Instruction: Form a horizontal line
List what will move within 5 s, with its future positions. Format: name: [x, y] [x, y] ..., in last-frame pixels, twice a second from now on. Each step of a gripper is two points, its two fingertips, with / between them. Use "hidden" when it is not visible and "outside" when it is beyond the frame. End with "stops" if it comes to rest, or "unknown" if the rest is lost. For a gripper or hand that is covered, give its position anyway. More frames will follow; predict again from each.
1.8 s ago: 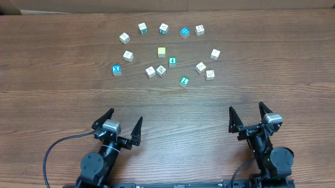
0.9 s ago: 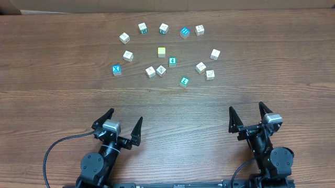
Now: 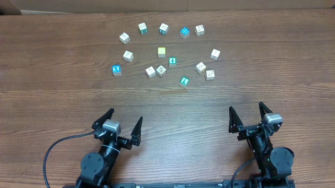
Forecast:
robot's left gripper: [113, 110]/[139, 117] [113, 110]/[139, 117] [113, 110]/[139, 117] [113, 110]/[139, 117] [113, 110]/[139, 117] [113, 110]/[139, 117] [113, 110]/[139, 117] [113, 109]/[140, 117] [106, 108]/[135, 118] [101, 97]/[133, 110] [117, 60]/[149, 74]

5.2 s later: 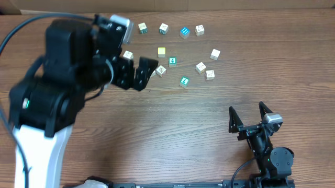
robot's left gripper: [122, 50]/[154, 62] [130, 45]/[160, 54] [136, 48]/[164, 55] [150, 52]/[150, 52] [137, 49]/[139, 49] [142, 52]/[143, 52] [141, 41]/[142, 41] [135, 54]/[153, 49] [140, 70]/[153, 67] [143, 70]/[152, 68] [144, 70]/[150, 69]

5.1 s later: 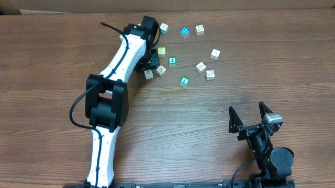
white letter A block: [149, 74] [148, 75] [149, 75] [145, 72] [138, 69] hidden hidden hidden hidden hidden [160, 108]
robot's left gripper: [144, 70]/[150, 69] [143, 72]/[150, 71] [145, 75]/[153, 74] [142, 76]/[148, 75] [137, 70]/[142, 69] [129, 59]/[136, 58] [125, 92]/[132, 92] [144, 99]/[149, 98] [157, 100]/[161, 99] [158, 106]/[162, 106] [154, 109]/[165, 108]

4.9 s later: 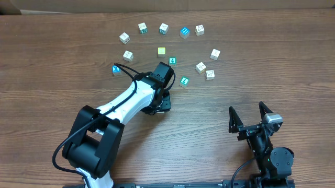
robot's left gripper: [154, 109]/[165, 108] [156, 109]/[163, 108] [156, 109]/[164, 108] [150, 109]/[170, 106] [139, 74]/[162, 69] outside [90, 27]/[115, 22] [107, 49]/[128, 46] [118, 55]/[135, 56] [125, 54]/[133, 54] [125, 55]/[132, 55]

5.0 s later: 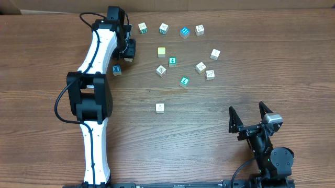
robot's left gripper: [125, 55]/[132, 55] [123, 55]/[133, 55] [120, 53]/[134, 53] [136, 35]/[152, 33] [161, 44]/[175, 44] [153, 44]/[169, 43] [152, 48]/[163, 47] [153, 48]/[165, 47] [154, 49]/[166, 49] [157, 51]/[165, 51] [159, 49]/[164, 49]

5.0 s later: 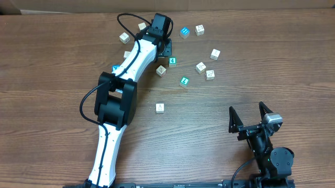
yellow-topped block: [162, 52] hidden [138, 63] [133, 77] [133, 89] [136, 101] [138, 112] [140, 118] [140, 117] [141, 117] [143, 113]
robot's left gripper: [159, 49]/[164, 49] [154, 42]/[159, 42] [136, 54]/[142, 54] [130, 72]/[136, 72] [127, 83]/[133, 82] [128, 97]/[134, 96] [136, 110]/[140, 109] [137, 115]/[141, 114] [137, 115]/[141, 114] [138, 113]/[143, 111] [139, 110]/[145, 108]

